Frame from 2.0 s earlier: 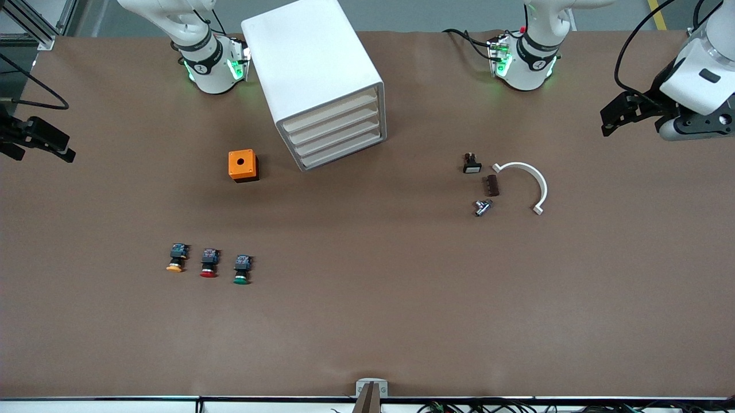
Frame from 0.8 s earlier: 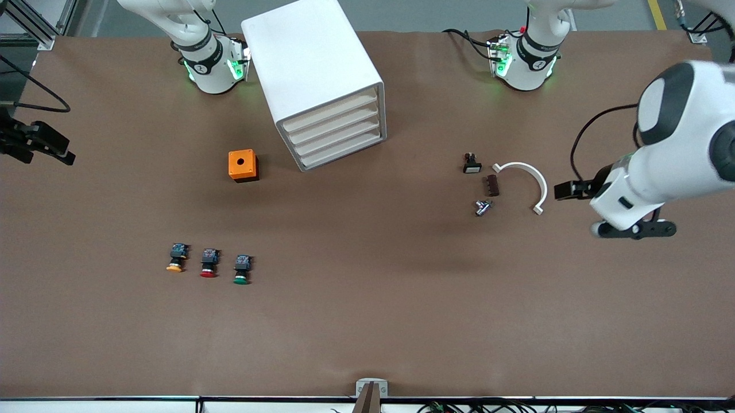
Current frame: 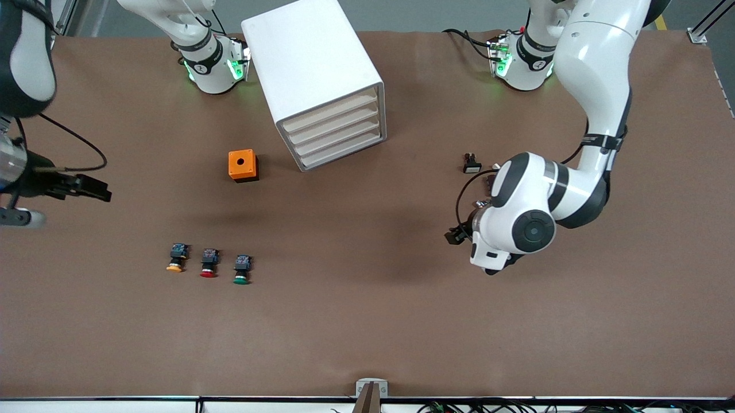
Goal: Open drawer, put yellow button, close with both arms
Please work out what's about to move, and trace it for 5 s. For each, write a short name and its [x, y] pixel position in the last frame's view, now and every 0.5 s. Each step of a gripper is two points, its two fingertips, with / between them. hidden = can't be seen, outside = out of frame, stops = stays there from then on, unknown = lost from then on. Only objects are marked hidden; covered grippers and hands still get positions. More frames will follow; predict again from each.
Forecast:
yellow push button: [177, 257] [177, 257] [177, 257] [177, 257] [176, 256] [168, 243] [159, 230] [158, 214] [188, 188] [246, 167] [303, 157]
white cabinet drawer: [315, 69] [315, 69] [315, 69] [315, 69] [315, 69] [315, 69] [315, 69] [315, 71] [322, 85] [338, 118] [333, 119]
robot's left gripper: [453, 231]/[481, 213] [417, 221]/[432, 192] [394, 206]/[396, 173] [373, 191]/[365, 162] [354, 169]/[345, 148] [344, 137]/[337, 121] [336, 124]/[331, 112] [331, 116]/[329, 110] [341, 132]/[339, 129] [358, 162]/[357, 158] [367, 176]/[363, 160]
robot's right gripper: [66, 195]/[108, 197] [105, 231]/[141, 233] [138, 246]/[169, 248] [159, 252]/[188, 254] [172, 252]/[186, 253] [174, 252]/[186, 252] [155, 235]/[169, 236] [154, 203]/[168, 208] [189, 174]/[201, 184] [252, 154]/[262, 166] [310, 143]/[318, 157]

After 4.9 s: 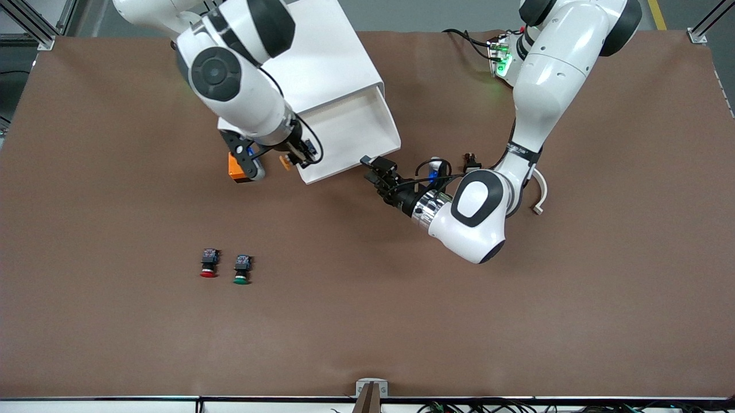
yellow push button: [295, 157] [331, 155] [339, 156] [341, 156] [341, 156] [341, 156] [340, 154] [337, 147] [333, 139] [328, 129] [323, 116]
white cabinet drawer: [333, 119] [333, 119] [333, 119] [333, 119] [333, 119] [333, 119] [332, 117] [329, 109] [326, 100] [321, 88] [315, 72]
robot's left gripper: [364, 172]/[361, 159] [389, 195]/[386, 170] [426, 211]/[425, 181] [444, 218]/[450, 185] [448, 231]/[460, 198] [425, 229]/[445, 201] [390, 207]/[418, 186] [365, 189]/[394, 172] [348, 172]/[378, 156] [328, 147]/[357, 132] [319, 133]/[349, 119]
robot's right gripper: [300, 145]/[308, 158] [336, 145]/[343, 158] [343, 145]/[350, 163] [306, 156]/[322, 186] [208, 185]/[235, 208] [106, 204]/[139, 217] [41, 180]/[87, 184] [39, 169]/[86, 173] [28, 169]/[75, 173] stops

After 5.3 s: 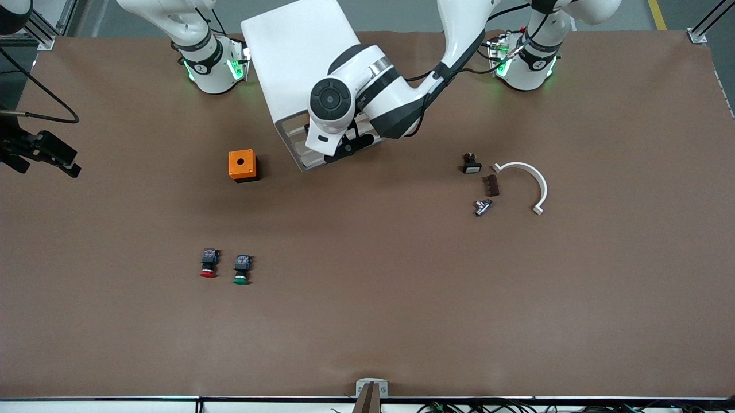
robot's left gripper: [318, 130]/[347, 116] [334, 159]/[364, 142] [412, 216]/[444, 194] [483, 244]/[518, 224] [548, 242]/[588, 227] [611, 197]/[657, 186] [618, 156]/[665, 148] [625, 133]/[672, 124] stops
robot's right gripper: [28, 169]/[75, 173] [26, 169]/[74, 173] [23, 169]/[71, 173] [21, 169]/[70, 171] [32, 158]/[79, 160] [36, 157]/[83, 158] stops

